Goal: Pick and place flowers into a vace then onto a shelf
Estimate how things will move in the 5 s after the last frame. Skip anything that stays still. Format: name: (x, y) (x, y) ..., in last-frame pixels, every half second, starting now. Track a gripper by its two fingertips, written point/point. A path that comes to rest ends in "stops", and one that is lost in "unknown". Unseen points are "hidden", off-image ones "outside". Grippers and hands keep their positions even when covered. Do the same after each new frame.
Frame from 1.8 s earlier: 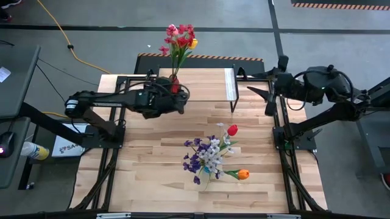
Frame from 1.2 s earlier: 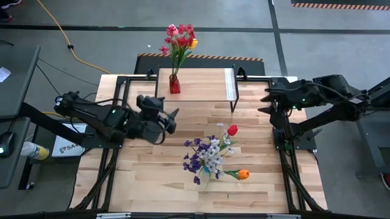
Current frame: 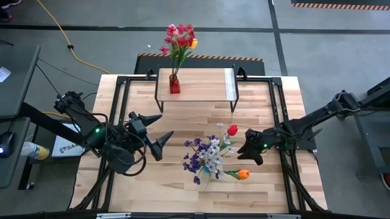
robot's left gripper: (162, 116)/(174, 131) (165, 119)/(175, 136) (165, 121)/(175, 138) (164, 120)/(174, 137) (162, 120)/(172, 136) (162, 121)/(172, 137) stops
robot's right gripper: (237, 158)/(237, 154) (236, 156)/(235, 152) (233, 149)/(233, 145) (232, 145)/(232, 138) (227, 150)/(227, 140) (218, 159)/(217, 146) (217, 166)/(215, 153) (209, 173)/(206, 160) (208, 169)/(206, 157) stops

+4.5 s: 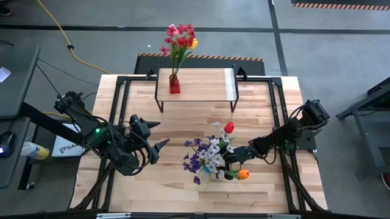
orange tulip: (235, 174) (233, 168) (232, 162) (232, 163) (232, 163) (232, 162) (232, 161) (230, 165) stops
robot's right gripper: (208, 169)/(207, 156) (207, 169)/(205, 156) (206, 167)/(205, 154) (208, 167)/(207, 154) (209, 169)/(207, 156) (208, 168)/(206, 156) (208, 169)/(206, 157) (206, 170)/(204, 157) (204, 174)/(201, 162) stops

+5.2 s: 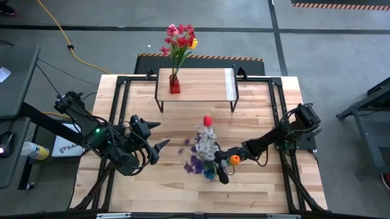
blue vase with flowers: (204, 155) (204, 155) (213, 129) (215, 107) (215, 86) (215, 65) stops
orange tulip: (228, 163) (229, 166) (237, 147) (235, 126) (231, 103) (227, 81) (225, 74) (227, 73) (229, 76) stops
robot's right gripper: (202, 173)/(201, 165) (202, 170)/(201, 166) (204, 151)/(204, 146) (216, 104)/(217, 100) (210, 78)/(212, 74) (207, 75)/(209, 71) (207, 74)/(209, 70) (207, 77)/(210, 71) (208, 80)/(210, 74) stops

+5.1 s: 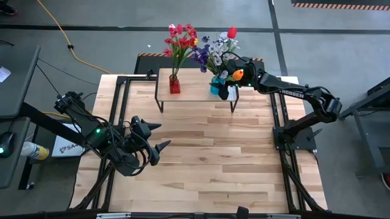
orange tulip: (232, 77) (235, 78) (237, 79) (238, 79) (237, 78) (239, 76) (240, 77) (241, 78) (241, 84) (241, 90) (241, 94)
robot's right gripper: (209, 82)/(212, 73) (212, 80)/(215, 70) (217, 78)/(221, 68) (217, 78)/(220, 68) (220, 77)/(223, 66) (222, 75)/(226, 65) (224, 78)/(227, 68) (226, 80)/(229, 70) (228, 83)/(232, 73) (234, 82)/(238, 72) (238, 80)/(243, 71)

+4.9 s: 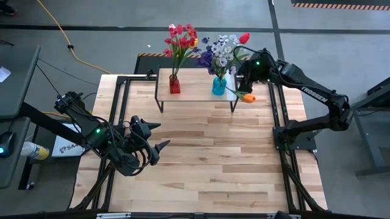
orange tulip: (241, 94) (241, 94) (241, 94) (241, 94) (241, 94) (241, 94) (241, 93) (244, 88) (247, 84) (247, 85) (244, 81)
robot's right gripper: (236, 79)/(241, 70) (245, 86)/(249, 77) (256, 97)/(260, 89) (259, 117)/(264, 110) (247, 107)/(250, 103) (251, 105)/(248, 98) (237, 111)/(234, 101) (236, 100)/(236, 90) (236, 97)/(236, 88) (235, 91)/(236, 89) (232, 84)/(232, 84)

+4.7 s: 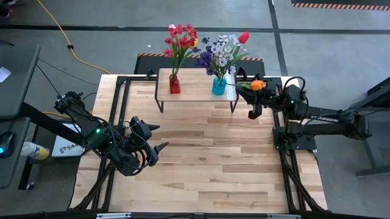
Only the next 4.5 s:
orange tulip: (247, 86) (242, 78) (240, 73) (241, 69) stops
robot's left gripper: (160, 127)/(169, 143) (161, 128)/(170, 143) (161, 127)/(170, 143) (161, 126)/(170, 142) (161, 127)/(170, 142) (161, 127)/(170, 142) (161, 127)/(170, 142) (153, 120)/(165, 134) (152, 120)/(165, 131) (173, 132)/(182, 142)
robot's right gripper: (236, 88)/(236, 88) (229, 80)/(229, 80) (226, 78)/(226, 78) (229, 73)/(229, 73) (226, 74)/(226, 74) (227, 76)/(227, 75) (237, 87)/(237, 84) (258, 92)/(258, 92) (272, 100)/(272, 100) (279, 101)/(279, 100)

